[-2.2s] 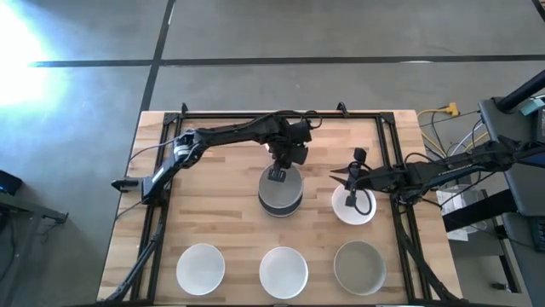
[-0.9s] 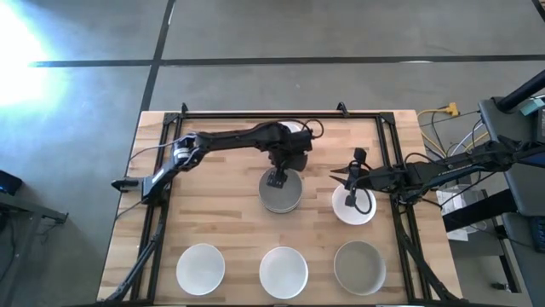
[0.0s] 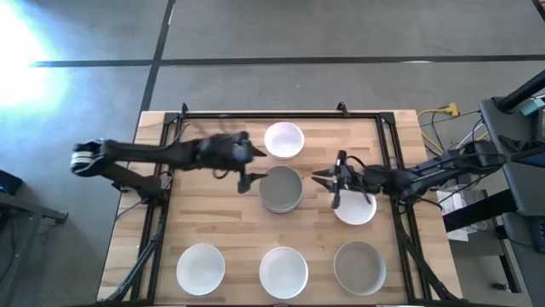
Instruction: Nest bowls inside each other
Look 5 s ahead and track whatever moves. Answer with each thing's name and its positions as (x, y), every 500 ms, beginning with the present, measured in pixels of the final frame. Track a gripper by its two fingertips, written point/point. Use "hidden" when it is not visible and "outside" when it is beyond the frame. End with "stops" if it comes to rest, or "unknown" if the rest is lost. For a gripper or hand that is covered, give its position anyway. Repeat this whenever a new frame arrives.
white bowl: (354, 203) (354, 203) (354, 203) (354, 203) (354, 203) (354, 203) (345, 202) (334, 201) (308, 193) (284, 186) (282, 187)
robot's left gripper: (267, 155)/(268, 173) (243, 153)/(244, 172) (243, 155)/(244, 174) (245, 157)/(247, 175) (246, 156)/(247, 175) (246, 155)/(247, 174) (246, 156)/(247, 175) (246, 157)/(247, 175) (246, 156)/(246, 174) (242, 156)/(241, 175) (234, 157)/(233, 177)
robot's right gripper: (311, 177)/(311, 173) (285, 165)/(286, 162) (286, 164)/(286, 162) (328, 185)/(329, 182) (362, 183)/(364, 180) (361, 188)/(366, 184) (359, 194)/(362, 191) (350, 189)/(350, 189) (315, 173)/(315, 173) (289, 165)/(289, 165) (284, 166)/(284, 166)

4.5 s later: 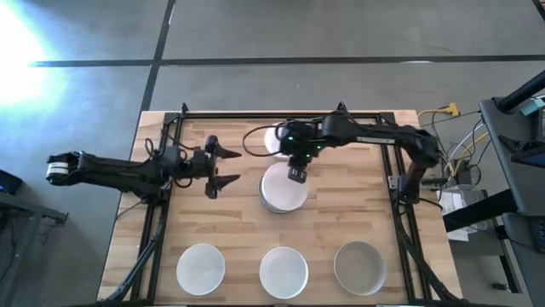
robot's left gripper: (242, 156)/(241, 175) (234, 157)/(233, 177) (235, 157)/(234, 177) (235, 157)/(234, 177) (239, 164)/(237, 183) (248, 165)/(248, 184) (245, 139)/(250, 154) (241, 129)/(235, 136) (221, 98)/(210, 110) (230, 99)/(225, 109) (230, 97)/(224, 106)
robot's right gripper: (289, 165)/(289, 165) (284, 166)/(284, 166) (287, 168)/(287, 168) (287, 169)/(287, 169) (284, 173)/(285, 167) (284, 158)/(284, 151) (293, 163)/(293, 159) (331, 147)/(327, 142) (309, 94)/(310, 90) (312, 134)/(313, 130) (298, 145)/(297, 141)

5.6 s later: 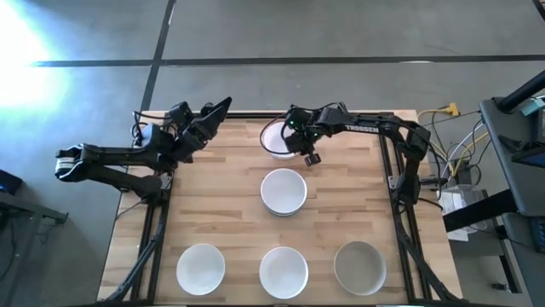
white bowl: (284, 140) (284, 140) (283, 139) (288, 130) (296, 123) (293, 134) (288, 152) (285, 169) (282, 187) stops
robot's left gripper: (230, 98)/(224, 107) (230, 98)/(224, 107) (231, 99)/(224, 107) (231, 100)/(224, 108) (224, 96)/(219, 107) (222, 117)/(222, 130) (210, 119)/(213, 137) (212, 125)/(217, 142) (214, 132)/(216, 148) (215, 136)/(216, 151) (216, 137)/(216, 153)
robot's right gripper: (296, 152)/(294, 148) (295, 157)/(293, 153) (293, 158)/(291, 155) (292, 150)/(292, 150) (296, 138)/(296, 138) (302, 151)/(302, 151) (287, 185)/(287, 185) (286, 202)/(286, 202) (287, 210)/(287, 210) (287, 212)/(287, 212) (289, 215)/(288, 210)

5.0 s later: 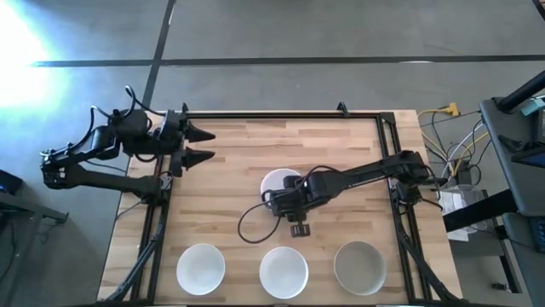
white bowl: (201, 269) (201, 269) (201, 269) (201, 269) (201, 269) (201, 269) (201, 269) (201, 269) (201, 269) (207, 271) (235, 254)
robot's left gripper: (216, 137)/(216, 153) (218, 139)/(219, 154) (220, 140)/(220, 156) (218, 140)/(218, 156) (213, 156)/(214, 171) (205, 208)/(204, 222) (203, 230)/(201, 247) (212, 241)/(210, 258) (208, 240)/(209, 254) (209, 247)/(210, 248) (224, 243)/(224, 244)
robot's right gripper: (289, 215)/(288, 210) (280, 211)/(279, 208) (280, 216)/(280, 214) (278, 212)/(278, 211) (293, 178)/(294, 177) (317, 174)/(317, 173) (321, 178)/(321, 176) (327, 180)/(327, 178) (334, 180)/(334, 179) stops

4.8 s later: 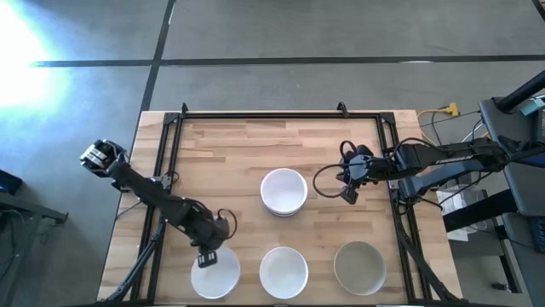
white bowl: (215, 272) (265, 226) (284, 183) (290, 189) (287, 186) (286, 187) stops
robot's left gripper: (215, 250)/(215, 250) (255, 205)/(255, 205) (271, 173)/(271, 173) (275, 178)/(275, 178) (270, 171)/(270, 171) (269, 170)/(269, 170) (271, 173)/(271, 173) (272, 176)/(272, 176) (268, 171)/(273, 177) (269, 161)/(276, 169) (284, 163)/(285, 164)
robot's right gripper: (336, 178)/(337, 177) (338, 182)/(338, 181) (344, 195)/(344, 194) (349, 202)/(350, 200) (351, 205)/(352, 203) stops

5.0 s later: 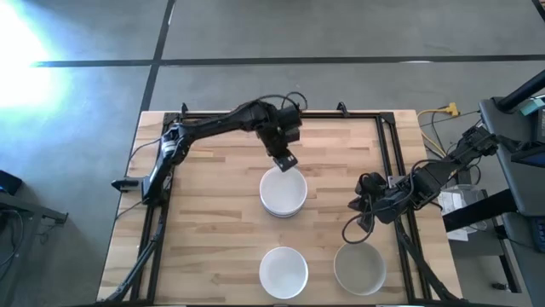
robot's left gripper: (284, 163)/(285, 164) (289, 171)/(289, 171) (283, 174)/(283, 174) (283, 171)/(283, 171) (282, 164)/(282, 164) (262, 158)/(262, 158) (245, 167)/(245, 167) (226, 161)/(226, 161) (236, 193)/(236, 193) (244, 208)/(244, 208) (245, 210)/(245, 210)
robot's right gripper: (349, 206)/(349, 205) (349, 206)/(349, 205) (349, 207)/(349, 205) (349, 207)/(349, 205) (349, 207)/(349, 206) (342, 204)/(342, 203) (322, 160)/(322, 159) (331, 172)/(331, 171) (339, 189)/(340, 188) (354, 216)/(355, 214) (356, 232)/(356, 228)

